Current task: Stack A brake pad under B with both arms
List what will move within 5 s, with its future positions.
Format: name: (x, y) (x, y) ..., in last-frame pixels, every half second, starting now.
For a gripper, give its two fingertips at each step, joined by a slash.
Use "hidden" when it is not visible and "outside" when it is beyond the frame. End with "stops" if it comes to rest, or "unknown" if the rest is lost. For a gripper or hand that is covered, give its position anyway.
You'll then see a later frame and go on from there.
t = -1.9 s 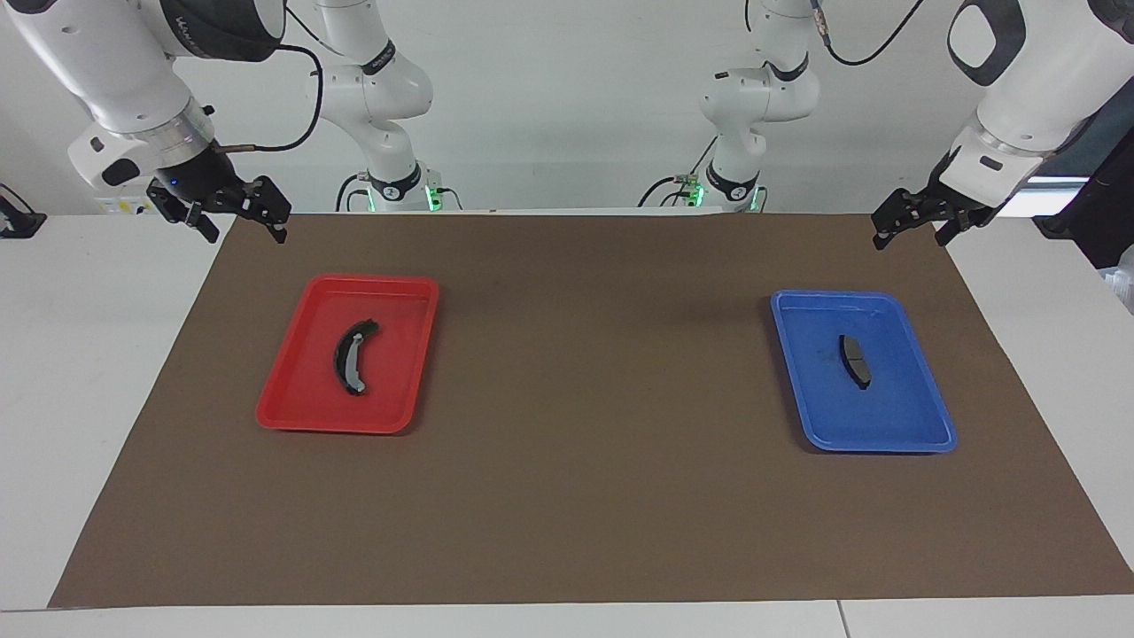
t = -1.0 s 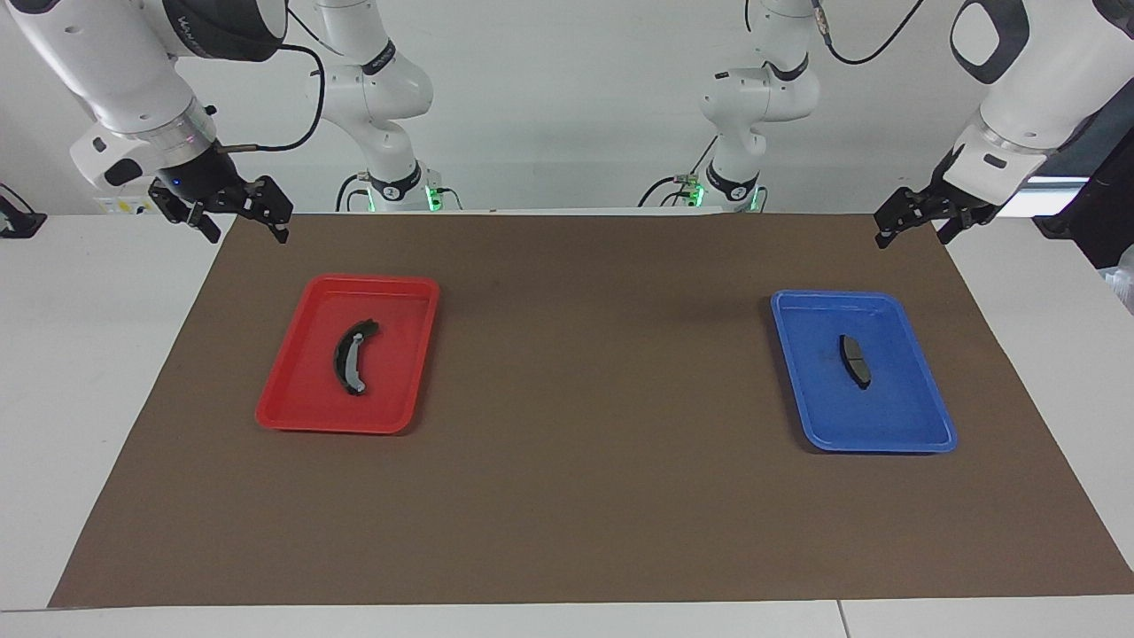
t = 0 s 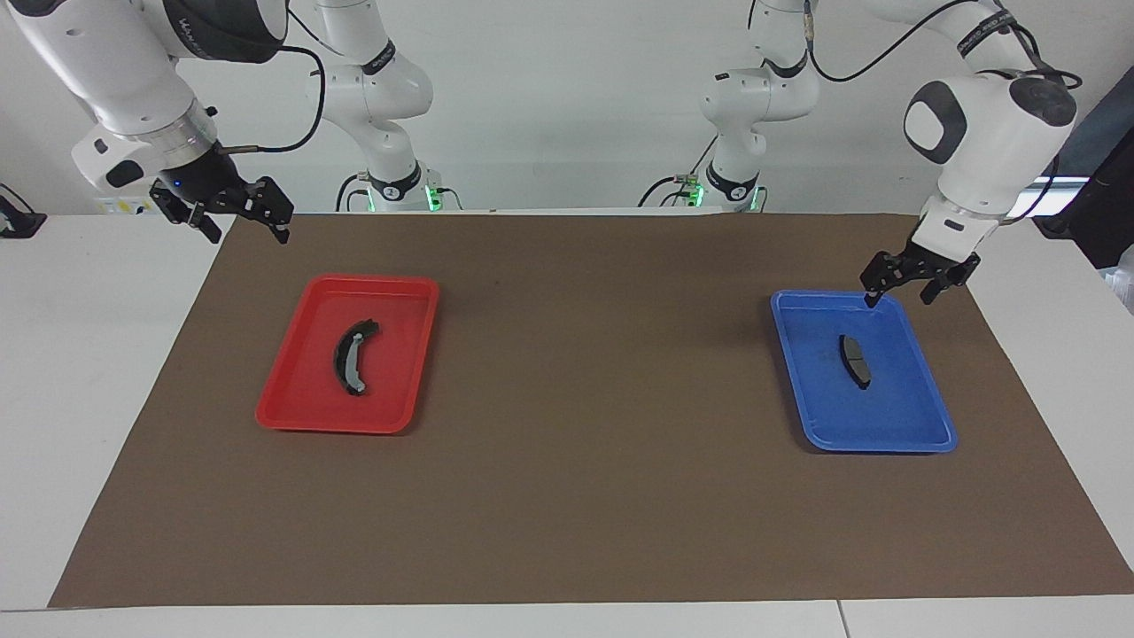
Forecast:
small dark brake pad: (854, 360) (854, 360) (854, 360) (856, 361) (856, 359) (779, 356) (674, 353) (648, 354) stops
robot's left gripper: (876, 301)/(928, 297) (851, 342)/(898, 340) (836, 361)/(878, 359) (843, 358)/(882, 355) (851, 358)/(870, 357) (784, 355)/(804, 354) (658, 348)/(677, 348) (626, 352)/(646, 352) (621, 351)/(667, 350) (710, 349)/(758, 343) (825, 310)/(878, 307)
robot's right gripper: (217, 237)/(280, 238) (220, 238)/(282, 239) (220, 238)/(282, 238) (220, 238)/(282, 238) (219, 238)/(282, 238) (219, 237)/(282, 238) (219, 237)/(282, 238) (221, 238)/(283, 239) (221, 238)/(283, 239) (259, 279)/(319, 277) (312, 340)/(363, 337)

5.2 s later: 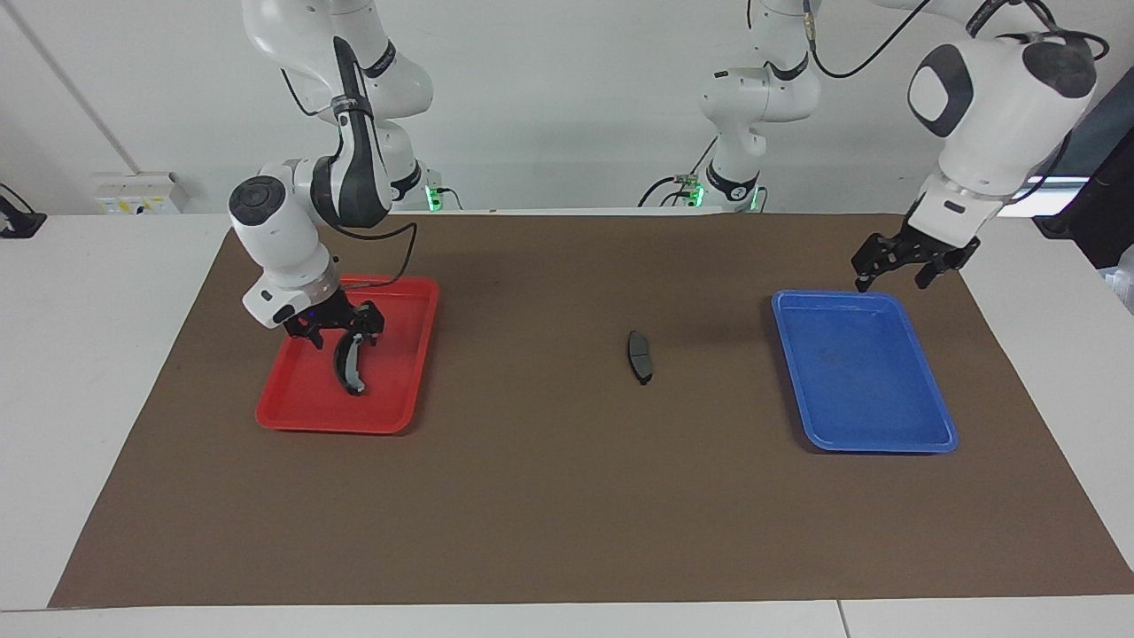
long curved black and grey brake pad: (353, 356) (353, 356) (352, 357) (349, 357) (382, 349) (515, 335) (615, 337) (638, 347) stops
robot's left gripper: (871, 284)/(927, 280) (903, 258)/(962, 253) (910, 251)/(970, 248) (901, 252)/(960, 250) stops
robot's right gripper: (321, 346)/(370, 343) (319, 355)/(365, 354) (323, 361)/(362, 360) (333, 363)/(354, 361) (360, 352)/(384, 349) (503, 335)/(527, 331) (617, 344)/(639, 342) (619, 355)/(641, 353) (615, 360)/(635, 358) (622, 353)/(643, 350) (618, 351)/(650, 346)

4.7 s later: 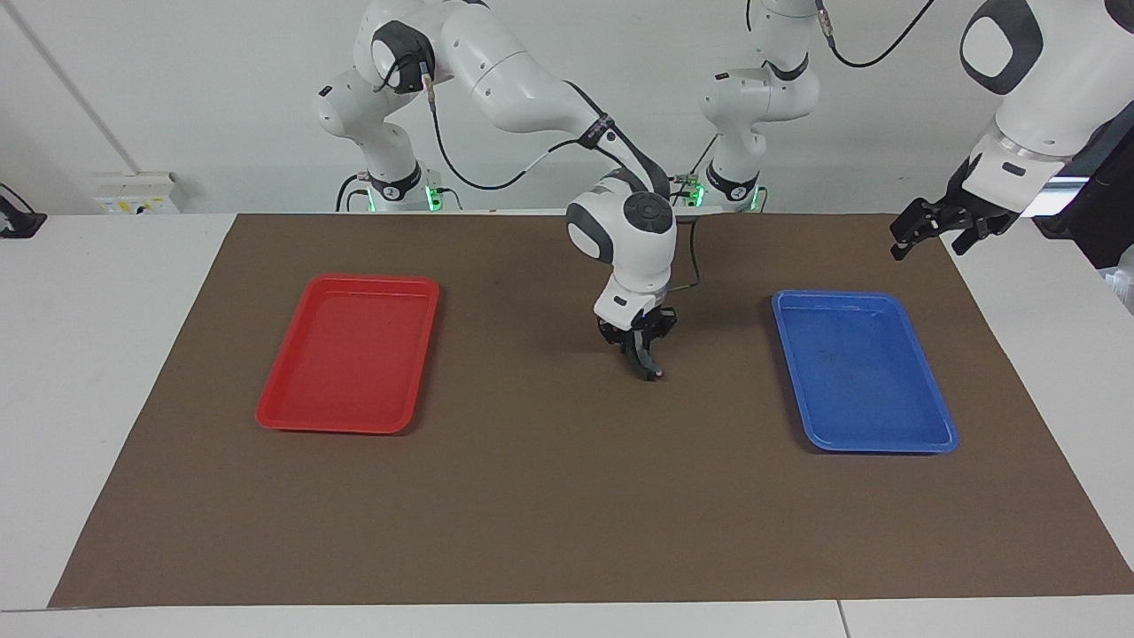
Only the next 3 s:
robot's right gripper: (623, 352)/(644, 349) (608, 352)/(654, 347) (489, 362)/(545, 367) (261, 297)/(320, 305) (191, 245)/(250, 250) (188, 238)/(247, 243) (187, 235)/(246, 240)

